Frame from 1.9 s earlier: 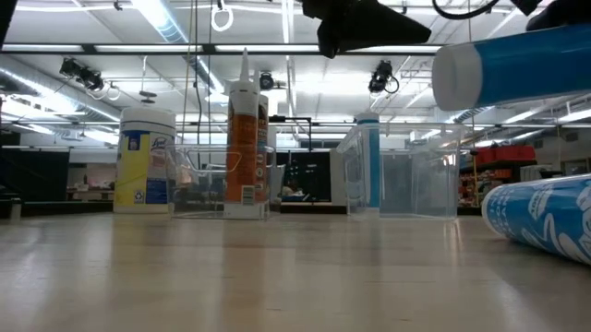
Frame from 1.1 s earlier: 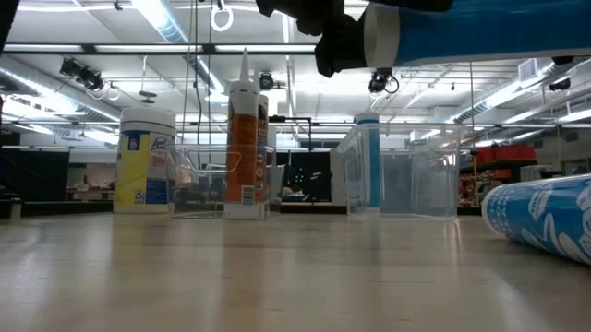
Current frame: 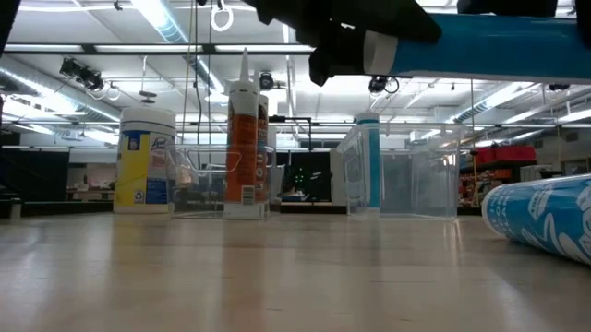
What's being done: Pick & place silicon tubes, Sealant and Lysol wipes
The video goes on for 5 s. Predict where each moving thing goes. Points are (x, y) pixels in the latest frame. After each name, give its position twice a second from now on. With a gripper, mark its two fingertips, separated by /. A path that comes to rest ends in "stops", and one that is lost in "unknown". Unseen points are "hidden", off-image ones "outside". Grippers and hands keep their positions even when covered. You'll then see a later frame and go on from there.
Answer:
blue silicone tube: (489, 48) (468, 83) (422, 145) (412, 148) stops
blue silicone tube: (547, 217) (542, 218) (526, 223) (522, 224) stops
robot's left gripper: (419, 64)/(439, 30) (374, 117)/(388, 98) (330, 155)/(339, 141) (314, 165)/(318, 154) (311, 169)/(315, 158) (312, 168)/(318, 156) (312, 168)/(319, 155) (311, 169)/(318, 156) (312, 168)/(319, 155) (304, 173)/(306, 161) (304, 173)/(302, 166)
robot's right gripper: outside/(541, 67) (552, 59)/(500, 72) (515, 55)/(484, 67) (524, 89)/(498, 87) (579, 127)/(550, 118) outside outside (568, 198)/(564, 227) (579, 165)/(566, 208) (567, 153)/(552, 202) outside/(562, 198)

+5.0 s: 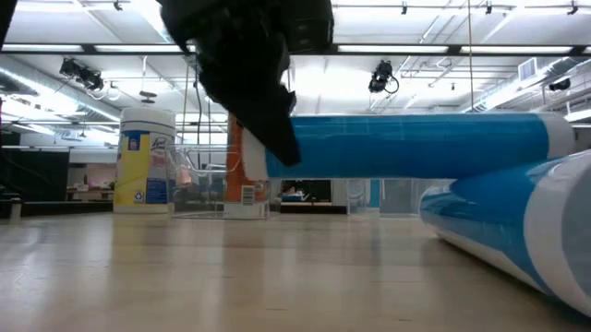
blue silicone tube: (408, 146) (404, 145) (406, 144) (408, 142) (408, 120) (411, 57) (400, 26) (399, 13) (403, 35) (396, 88) (389, 135)
blue silicone tube: (522, 225) (520, 226) (521, 225) (524, 224) (529, 222) (534, 220) (543, 217) (557, 214) (574, 212) hidden hidden
robot's left gripper: (301, 174)/(298, 166) (289, 177)/(278, 169) (292, 176)/(282, 169) (296, 175)/(287, 168) (307, 167)/(307, 163) (302, 153)/(301, 143) (278, 82)/(275, 60) (280, 78)/(277, 59) (290, 73)/(286, 56) (299, 65)/(297, 46) (299, 65)/(297, 46)
robot's right gripper: outside/(560, 199) (573, 168)/(526, 195) (535, 136)/(494, 166) (524, 140)/(491, 162) (513, 63)/(485, 100) (508, 5)/(479, 50) outside/(460, 2) outside outside (394, 52)/(404, 59) (383, 96)/(393, 101)

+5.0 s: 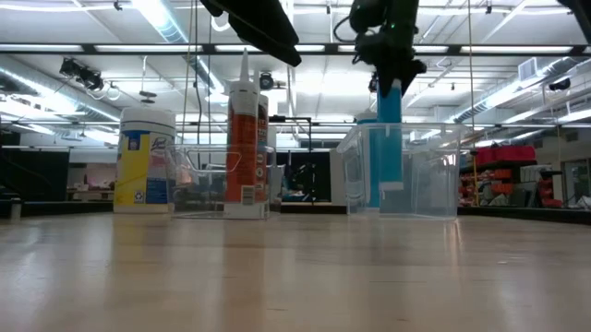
blue silicone tube: (390, 134) (385, 150) (382, 160) stops
robot's left gripper: (299, 65)/(297, 46) (300, 64)/(296, 47) (300, 64)/(297, 46) (300, 64)/(297, 45) (304, 62)/(302, 43) (305, 64)/(303, 46) (308, 59)/(300, 45) (323, 39)/(302, 21) (331, 32)/(306, 14) (338, 25)/(311, 6) (341, 20)/outside
robot's right gripper: (384, 94)/(395, 99) (370, 105)/(380, 111) (372, 122)/(382, 127) (379, 118)/(391, 126) (385, 100)/(396, 108) (382, 42)/(393, 57) outside/(437, 17) outside outside outside outside

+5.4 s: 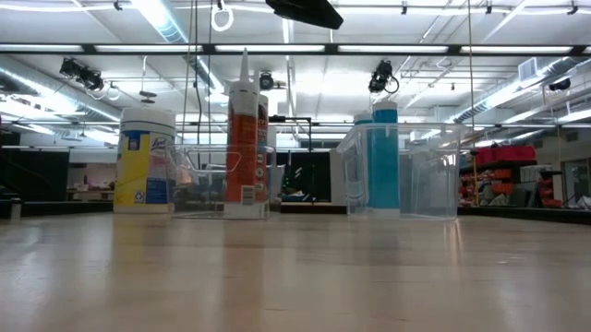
blue silicone tube: hidden hidden (556, 214) (536, 213) (508, 141) (485, 92) (471, 57) (471, 55) (469, 56) (458, 56) (437, 44)
robot's left gripper: (341, 25)/(317, 5) (331, 38)/(313, 5) (340, 38)/outside (332, 47)/(329, 4) (332, 45)/outside (345, 30)/outside (365, 30)/outside (360, 29)/outside (363, 21)/outside (367, 7)/outside outside
robot's right gripper: outside outside outside outside outside (533, 143)/(525, 147) (487, 94)/(483, 102) (475, 89)/(473, 96) (470, 91)/(469, 98) (486, 112)/(482, 115) (557, 152)/(543, 149)

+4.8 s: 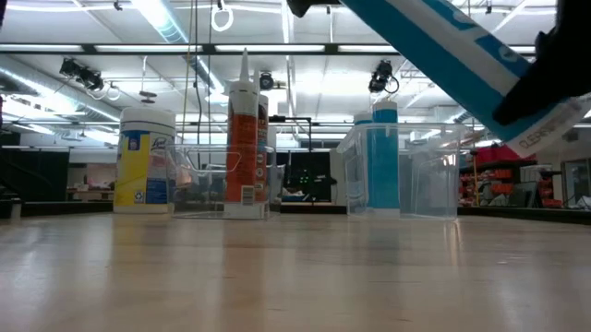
blue silicone tube: (448, 50) (421, 34) (376, 30) (361, 42) (355, 57) (317, 37) (356, 60) (369, 85) (383, 110) stops
robot's left gripper: outside outside outside (333, 5)/outside (337, 21)/(341, 7) outside outside (378, 19)/outside (378, 22)/outside outside outside
robot's right gripper: (509, 130)/(504, 130) outside/(583, 164) (588, 164)/(573, 160) (581, 168)/(569, 166) (529, 134)/(525, 135) (524, 131)/(520, 129) (549, 144)/(540, 141) (571, 139)/(556, 138) (571, 139)/(556, 138) (570, 139)/(555, 138) (511, 59)/(502, 72)

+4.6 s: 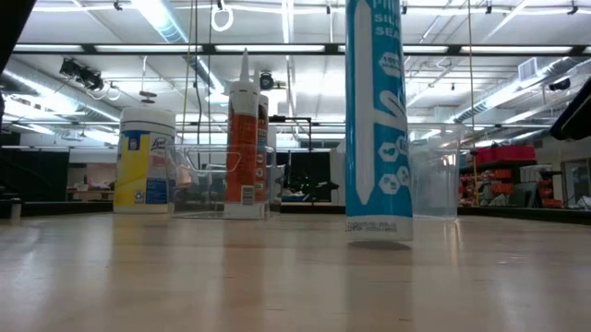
blue silicone tube: (376, 111) (382, 112) (387, 114) (387, 115) stops
robot's left gripper: outside outside outside outside outside outside (175, 9)/(175, 9) (171, 25)/(171, 25) stops
robot's right gripper: (568, 138)/(554, 137) (514, 31)/(501, 51) outside outside outside outside outside outside outside/(361, 11) outside/(361, 14) outside/(364, 28)

